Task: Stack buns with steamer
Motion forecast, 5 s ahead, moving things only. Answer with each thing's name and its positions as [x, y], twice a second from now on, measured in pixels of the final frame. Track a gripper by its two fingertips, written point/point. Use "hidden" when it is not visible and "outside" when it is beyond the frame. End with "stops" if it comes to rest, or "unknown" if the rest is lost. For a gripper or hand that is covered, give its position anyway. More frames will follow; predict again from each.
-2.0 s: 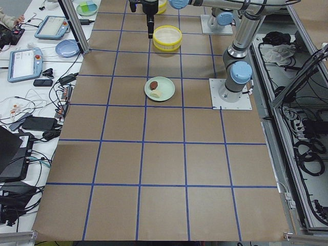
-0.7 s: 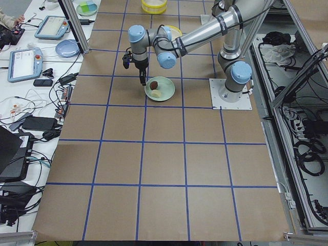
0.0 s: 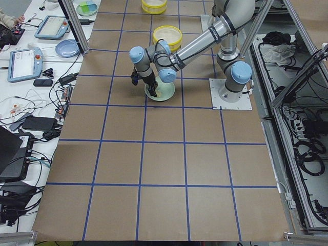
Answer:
white bun: [156, 94] [156, 94] [155, 94] [155, 94] [153, 88] [151, 71] [156, 57] [162, 43] [163, 38] [163, 38] hidden
yellow steamer tier: [154, 4] [154, 4] [154, 4] [154, 4] [154, 4] [154, 3] [155, 2] [156, 0] hidden hidden [162, 25]
robot's left gripper: [156, 96]/[156, 85] [157, 97]/[157, 87] [158, 97]/[158, 88] [157, 96]/[157, 90] [154, 90]/[154, 89] [151, 65]/[151, 64] [158, 34]/[158, 33] [165, 33]/[165, 30] [162, 36]/[161, 27] [148, 45]/[148, 36] [139, 68]/[140, 57]
robot's right gripper: outside outside outside outside outside outside outside outside outside [160, 3]/[160, 2] [160, 17]/[160, 16]

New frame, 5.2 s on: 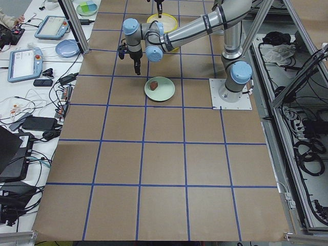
brown bun: [154, 85] [154, 85] [154, 85] [154, 85] [153, 85] [153, 85] [151, 85] [150, 82] [149, 74] [152, 59] [159, 41]
yellow steamer tier: [162, 25] [164, 26] [166, 27] [168, 28] [168, 28] stops
robot's left gripper: [139, 75]/[140, 64] [144, 86]/[143, 75] [152, 89]/[150, 78] [156, 89]/[153, 79] [156, 88]/[154, 79] [155, 85]/[155, 84] [154, 85]/[154, 85] [151, 83]/[151, 82] [150, 76]/[149, 75] [152, 62]/[152, 61] [161, 41]/[161, 40]
robot's right gripper: [161, 19]/[161, 18] [164, 20]/[164, 19] [165, 21]/[165, 20] [166, 20]/[166, 19] [167, 21]/[167, 20] [166, 20]/[166, 20] [166, 20]/[165, 20] [166, 21]/[166, 20] [168, 22]/[167, 20] [168, 22]/[166, 15] [158, 4]/outside

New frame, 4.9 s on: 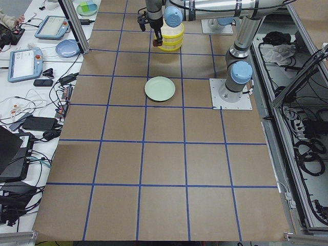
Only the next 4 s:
brown bun: [157, 43] [165, 30] stops
robot's left gripper: [159, 44]/[159, 43] [168, 31]/[167, 30] [165, 29]/[165, 28] [165, 30]/[163, 25] [162, 30]/[159, 21] [156, 32]/[154, 23] [154, 29]/[154, 19] [152, 35]/[152, 23] [154, 37]/[153, 25]
robot's right gripper: [160, 9]/[158, 2] outside outside outside outside outside stops

